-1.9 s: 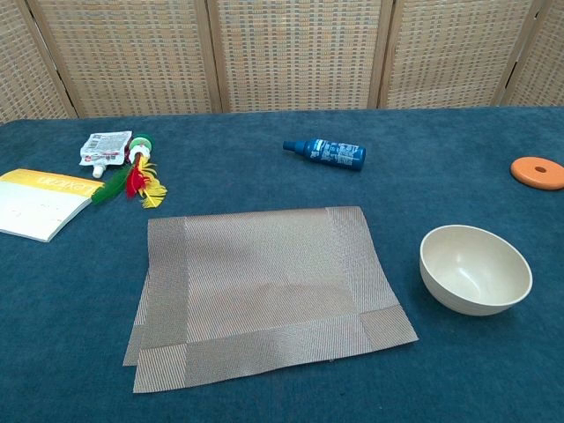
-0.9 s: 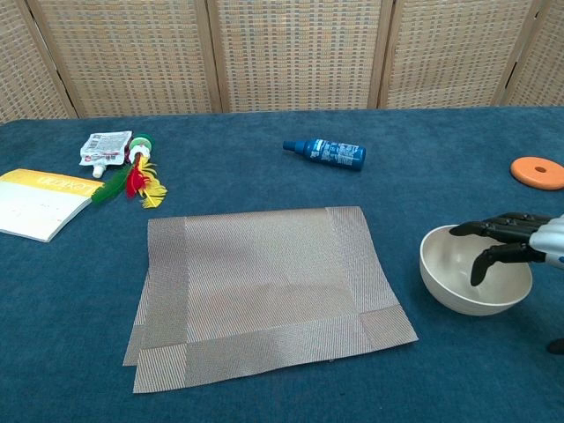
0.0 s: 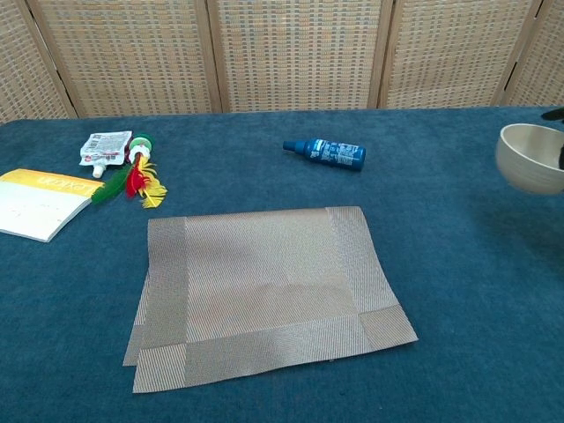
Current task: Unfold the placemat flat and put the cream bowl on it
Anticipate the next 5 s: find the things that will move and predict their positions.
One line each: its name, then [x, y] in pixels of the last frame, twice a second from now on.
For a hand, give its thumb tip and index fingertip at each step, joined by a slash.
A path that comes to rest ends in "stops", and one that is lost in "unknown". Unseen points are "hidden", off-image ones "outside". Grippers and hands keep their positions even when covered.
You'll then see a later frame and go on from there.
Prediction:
left robot hand: outside outside [0, 207]/[34, 99] [69, 338]/[155, 250] [93, 381]/[197, 305] [117, 390]/[217, 319] [152, 369]/[231, 323] [165, 367]/[218, 343] [168, 361]/[201, 356] [151, 360]/[168, 360] [145, 357]/[152, 360]

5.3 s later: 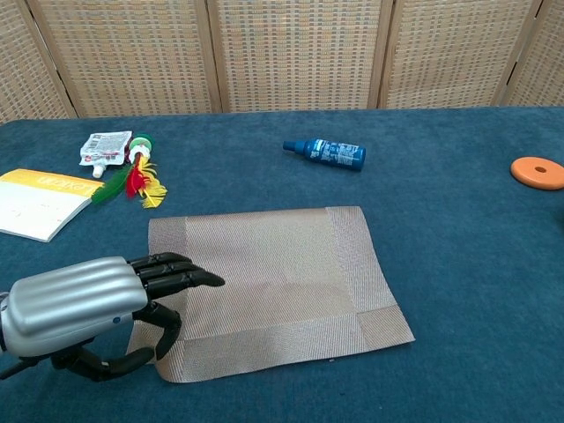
taupe woven placemat: [266, 287] [266, 277] [263, 248] [259, 247] [258, 246] [258, 246] [258, 246] [258, 246] [258, 246] [257, 244] [267, 258]
left robot hand: [152, 353]/[159, 357] [190, 246]/[199, 245] [165, 123]/[174, 116] [110, 102]/[113, 91] [51, 89]/[26, 15] outside outside outside outside outside outside
right robot hand: outside outside outside outside outside outside [482, 324]/[402, 254] [426, 348]/[352, 286] [393, 353]/[321, 294] [369, 322]/[317, 283] [361, 301]/[337, 293]

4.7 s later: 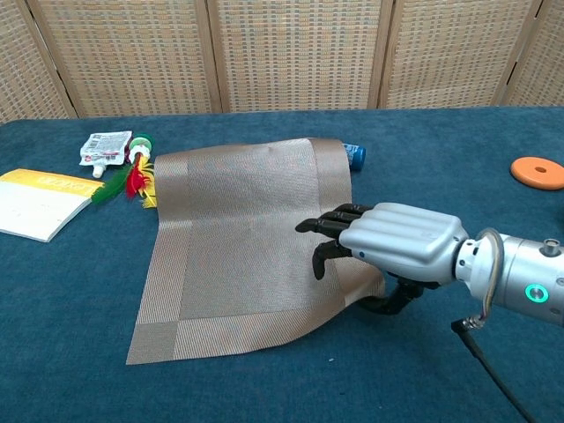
taupe woven placemat: [256, 242] [274, 269] [373, 303] [411, 252] [414, 225] [412, 220] stops
left robot hand: outside outside outside outside outside [0, 176]/[23, 97] [103, 230]/[142, 161] [206, 277]/[255, 221] [261, 291]/[307, 241] [274, 290]/[313, 242] [279, 253]/[309, 229]
right robot hand: [359, 302]/[319, 278] [363, 299]/[348, 303] [511, 310]/[497, 317] [496, 170]/[488, 175] [541, 111]/[460, 81] outside outside outside outside outside outside

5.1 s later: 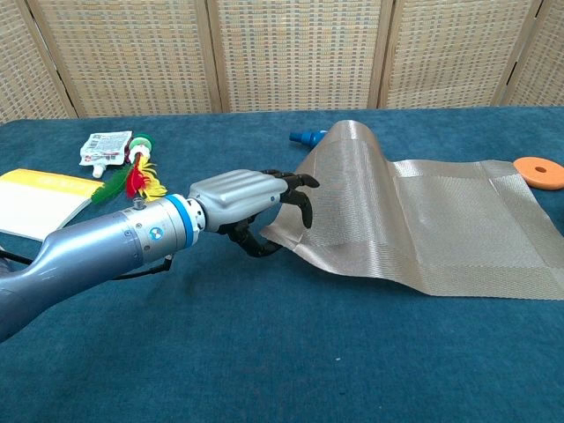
taupe woven placemat: [415, 217] [413, 219] [401, 233] [361, 277] [316, 306] [301, 313] [287, 320] [281, 322] stops
left robot hand: [280, 244]/[308, 226] [283, 236]/[292, 232] [269, 246]/[282, 242] [203, 290]/[217, 293] [119, 325]/[128, 333] [96, 343]/[105, 351] [50, 373]/[135, 305] [23, 355]/[145, 223] outside outside outside

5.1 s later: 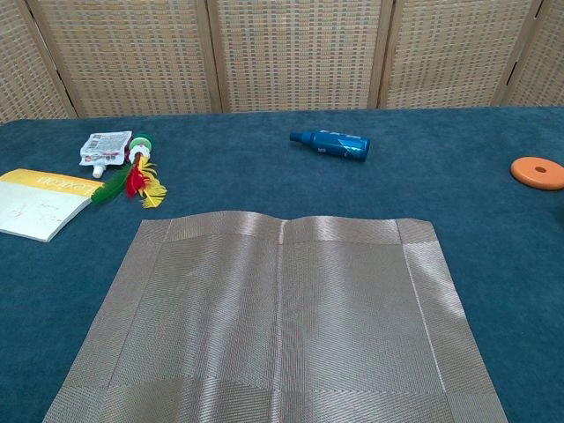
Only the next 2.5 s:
cream bowl: hidden [498, 157] [390, 213] [317, 268] [295, 290] [296, 289]
right robot hand: outside [513, 201]/[526, 182] [418, 251]/[423, 233] [354, 307]/[331, 277] [373, 306]/[286, 227] [454, 212]/[369, 109]

